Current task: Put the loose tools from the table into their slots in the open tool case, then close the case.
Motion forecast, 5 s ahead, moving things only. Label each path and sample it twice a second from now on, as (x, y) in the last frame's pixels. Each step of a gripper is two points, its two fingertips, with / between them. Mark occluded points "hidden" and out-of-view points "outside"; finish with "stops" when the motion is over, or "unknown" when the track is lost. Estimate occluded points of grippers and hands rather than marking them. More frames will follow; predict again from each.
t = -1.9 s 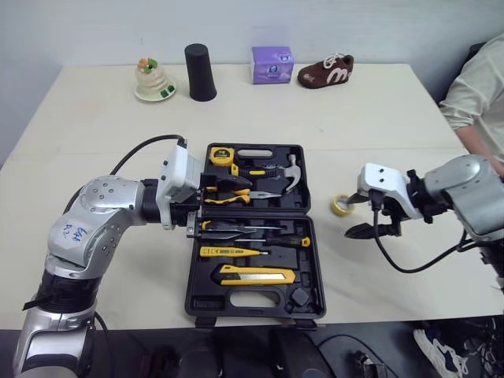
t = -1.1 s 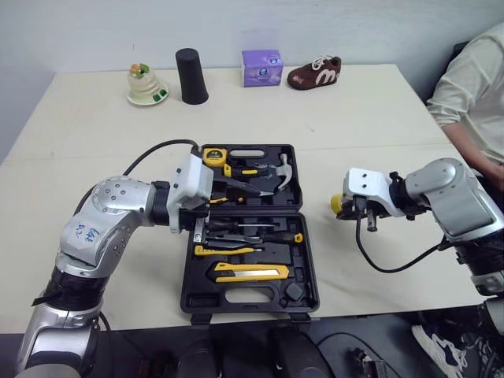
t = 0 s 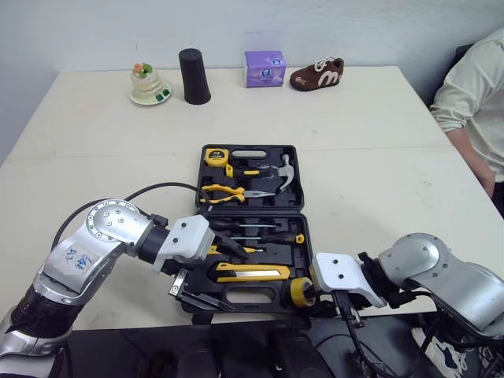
yellow tape roll: (302, 292) (302, 292) (301, 293) (300, 293) (310, 294) (324, 293) (326, 293) (319, 293) (315, 292) stops
black plastic tool case: (251, 232) (253, 233) (254, 234) (256, 235) (263, 236) (275, 236) (277, 236) (269, 235) (265, 234) stops
left gripper: (249, 257)/(235, 309) (235, 240)/(228, 286) (222, 224)/(220, 262) (209, 208)/(213, 239) (198, 211)/(199, 217) (220, 212)/(219, 216) (224, 205)/(223, 210) (221, 194)/(220, 201) (221, 189)/(220, 197) (222, 190)/(220, 199) (221, 192)/(218, 201)
right gripper: (304, 294)/(298, 312) (307, 277)/(303, 291) (310, 260)/(308, 269) (313, 243)/(313, 248) (321, 207)/(320, 212) (322, 209)/(322, 214) (321, 203)/(321, 208) (310, 190)/(311, 196) (302, 184)/(303, 190) (301, 187)/(302, 195) (300, 188)/(302, 196)

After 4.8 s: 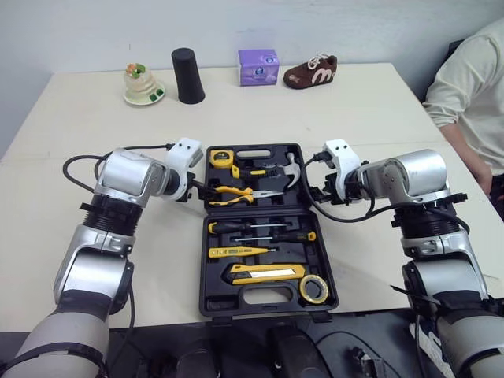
yellow tape roll: (313, 289) (316, 290) (315, 276) (310, 262) hidden hidden hidden hidden hidden hidden hidden
black plastic tool case: (263, 233) (266, 234) (269, 213) (271, 193) (274, 200) (276, 216) (278, 233) (292, 228) (300, 227) (295, 236) (294, 243)
left gripper: (220, 191)/(218, 200) (222, 194)/(219, 202) (222, 179)/(219, 197) (218, 163)/(220, 179) (217, 161)/(221, 171) (220, 164)/(223, 172) (223, 168)/(225, 172) (239, 174)/(239, 179) (247, 178)/(247, 183) (238, 215)/(237, 220) (268, 204)/(266, 210)
right gripper: (302, 190)/(303, 197) (298, 186)/(300, 193) (304, 172)/(306, 181) (321, 166)/(318, 174) (323, 201)/(319, 207) (315, 256)/(314, 263) (307, 312)/(308, 319) (331, 285)/(332, 291) (348, 263)/(348, 269) (350, 239)/(350, 244) (361, 225)/(362, 229)

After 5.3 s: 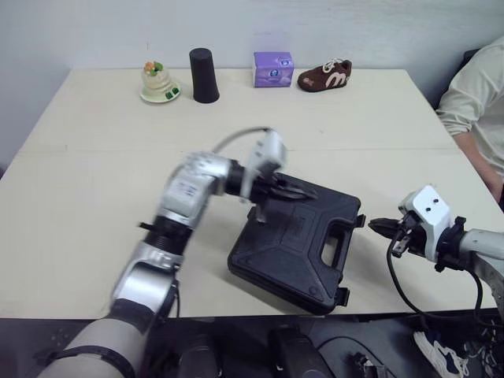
left gripper: (318, 193)/(314, 198) (339, 203)/(337, 209) (341, 208)/(338, 214) (338, 209)/(335, 216) (335, 209)/(332, 217) (321, 218)/(317, 225) (310, 252)/(306, 259) (314, 283)/(309, 291) (324, 281)/(319, 289) (286, 231)/(285, 252) (227, 162)/(234, 200)
right gripper: (368, 223)/(369, 227) (358, 224)/(359, 227) (351, 219)/(351, 223) (358, 220)/(358, 224) (355, 221)/(356, 226) (359, 227)/(360, 231) (353, 261)/(354, 266) (338, 293)/(338, 300) (335, 290)/(335, 296) (367, 263)/(362, 281) (417, 228)/(402, 267)

